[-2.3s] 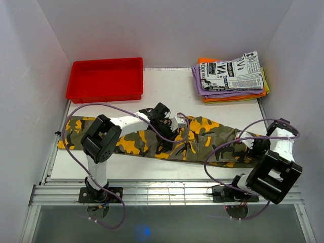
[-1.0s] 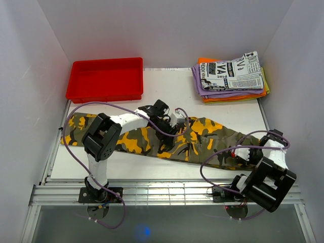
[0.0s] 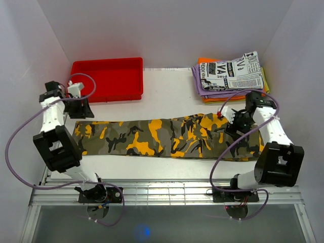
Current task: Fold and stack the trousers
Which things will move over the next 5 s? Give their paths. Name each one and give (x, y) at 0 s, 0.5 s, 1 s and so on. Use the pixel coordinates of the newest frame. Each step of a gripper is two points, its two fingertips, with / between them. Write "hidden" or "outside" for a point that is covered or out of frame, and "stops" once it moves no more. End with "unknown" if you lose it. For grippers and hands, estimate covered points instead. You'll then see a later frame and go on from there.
robot's left gripper: (87, 117)/(95, 116) (75, 116)/(77, 116) (78, 123)/(81, 122) (78, 127)/(82, 127) (76, 126)/(81, 126) (78, 125)/(79, 125) (77, 124)/(81, 124) (72, 116)/(77, 115) (76, 123)/(81, 122) (78, 126)/(83, 126) (80, 125)/(80, 125)
robot's right gripper: (235, 140)/(238, 128) (225, 152)/(229, 146) (225, 154)/(229, 149) stops

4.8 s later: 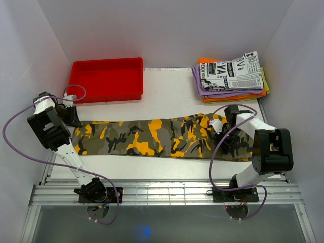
robot's left gripper: (80, 126)/(82, 126) (79, 122)/(79, 122) (76, 120)/(79, 120) (81, 115)/(88, 116) (84, 137)/(92, 135) (96, 109)/(103, 113) (139, 123)/(143, 129) (139, 139)/(143, 144) (139, 140)/(142, 144) (135, 141)/(140, 147) (80, 125)/(89, 123)
robot's right gripper: (225, 153)/(229, 149) (226, 153)/(229, 149) (226, 153)/(229, 149) (219, 146)/(224, 141) (214, 137)/(218, 131) (207, 108)/(210, 106) (206, 129)/(206, 129) (208, 121)/(208, 121) (206, 116)/(213, 111) (208, 125)/(209, 124) (202, 135)/(211, 129)

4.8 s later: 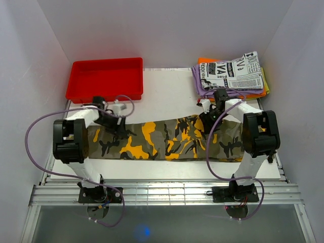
orange and green camouflage trousers: (173, 139) (172, 139) (172, 139) (172, 139) (154, 135) (163, 135) (169, 135) (172, 135) stops
robot's left gripper: (121, 135)/(128, 137) (60, 136)/(70, 132) (65, 147)/(74, 144) (71, 143)/(71, 143) (47, 122)/(47, 122) (98, 106)/(98, 106) (136, 126)/(136, 126) (147, 129)/(147, 129) (154, 133)/(154, 133) (161, 132)/(161, 132) (163, 126)/(173, 128)
robot's right gripper: (205, 133)/(210, 130) (202, 135)/(212, 128) (206, 130)/(216, 122) (209, 137)/(218, 128) (209, 140)/(217, 132) (216, 143)/(224, 137) (217, 143)/(225, 138) (217, 143)/(224, 139) stops

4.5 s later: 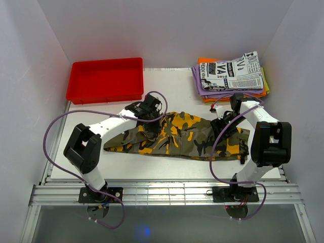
orange and green camouflage trousers: (175, 136) (175, 136) (175, 136) (175, 136) (175, 136) (175, 136) (175, 136) (164, 133) (145, 128) (146, 127) (154, 129)
robot's left gripper: (160, 132)/(160, 132) (163, 129)/(173, 129) (146, 123)/(151, 126) (148, 150)/(151, 152) (114, 115)/(122, 117) (98, 133)/(103, 130) (108, 135)/(109, 133) (103, 129)/(103, 129) (85, 105)/(85, 105) (112, 96)/(112, 96) (142, 103)/(142, 103)
robot's right gripper: (216, 144)/(224, 139) (215, 144)/(223, 139) (213, 138)/(220, 133) (211, 138)/(218, 135) (214, 129)/(221, 125) (233, 115)/(246, 112) (240, 121)/(253, 121) (242, 125)/(255, 126) (228, 129)/(233, 130) (206, 135)/(212, 139) (203, 139)/(203, 139)

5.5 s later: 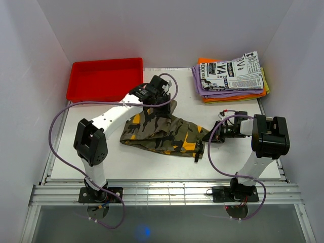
orange and green camouflage trousers: (163, 133) (166, 132) (169, 131) (171, 130) (173, 130) (174, 130) (171, 130) stops
robot's left gripper: (172, 118)/(172, 118) (189, 126)/(189, 126) (198, 130)/(198, 130) (202, 133)/(202, 133) (205, 136)/(205, 136) (204, 139)/(204, 139) (191, 120)/(205, 118) (140, 83)/(147, 83) (144, 140)/(146, 138) (143, 144)/(144, 142) (136, 113)/(143, 114)
robot's right gripper: (203, 139)/(203, 139) (202, 139)/(203, 140) (202, 140)/(202, 140) (202, 139)/(202, 140) (202, 139)/(202, 140) (202, 139)/(202, 140) (211, 127)/(215, 129) (199, 119)/(203, 118) (186, 140)/(189, 142) (188, 143)/(192, 145) (195, 117)/(203, 110)

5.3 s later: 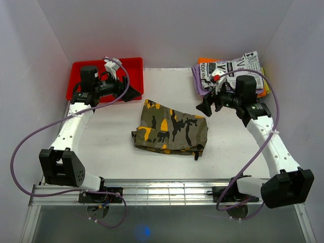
robot's left gripper: (130, 89)/(140, 94) (144, 114)/(149, 112) (149, 135)/(151, 133) (145, 135)/(147, 132) (148, 113)/(150, 111) (143, 107)/(148, 104) (182, 125)/(185, 139) (187, 142)/(189, 154) (188, 146)/(188, 146) (186, 144)/(186, 144) (185, 136)/(189, 149)
robot's right gripper: (196, 106)/(207, 95) (186, 134)/(190, 135) (188, 152)/(191, 155) (195, 139)/(198, 141) (185, 119)/(189, 120) (185, 116)/(191, 118) (208, 121)/(216, 127) (213, 129)/(222, 137) (211, 133)/(219, 142) (204, 138)/(211, 148) (202, 135)/(209, 144)

